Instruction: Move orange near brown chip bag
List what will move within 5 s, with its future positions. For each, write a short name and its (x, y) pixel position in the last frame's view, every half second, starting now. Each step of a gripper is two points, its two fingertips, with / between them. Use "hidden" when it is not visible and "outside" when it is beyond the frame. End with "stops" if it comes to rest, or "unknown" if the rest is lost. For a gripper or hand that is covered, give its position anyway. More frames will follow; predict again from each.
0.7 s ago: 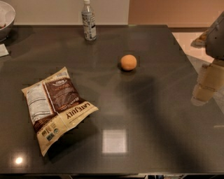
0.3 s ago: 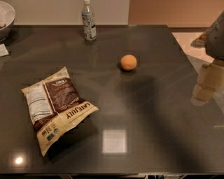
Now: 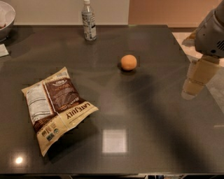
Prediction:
orange: (129, 63) (129, 63) (129, 63) (129, 63) (128, 63) (128, 63) (126, 63) (121, 65) (109, 72) (96, 82) (89, 86)
robot gripper: (187, 96)/(184, 43) (165, 87)/(166, 42) (144, 81)/(148, 44) (133, 79)/(137, 47) (128, 77)/(132, 51) (127, 73)/(129, 56) (125, 72)/(127, 58) (121, 74)/(122, 59) (111, 82)/(110, 64) (98, 92)/(97, 74) (92, 96)/(90, 78)

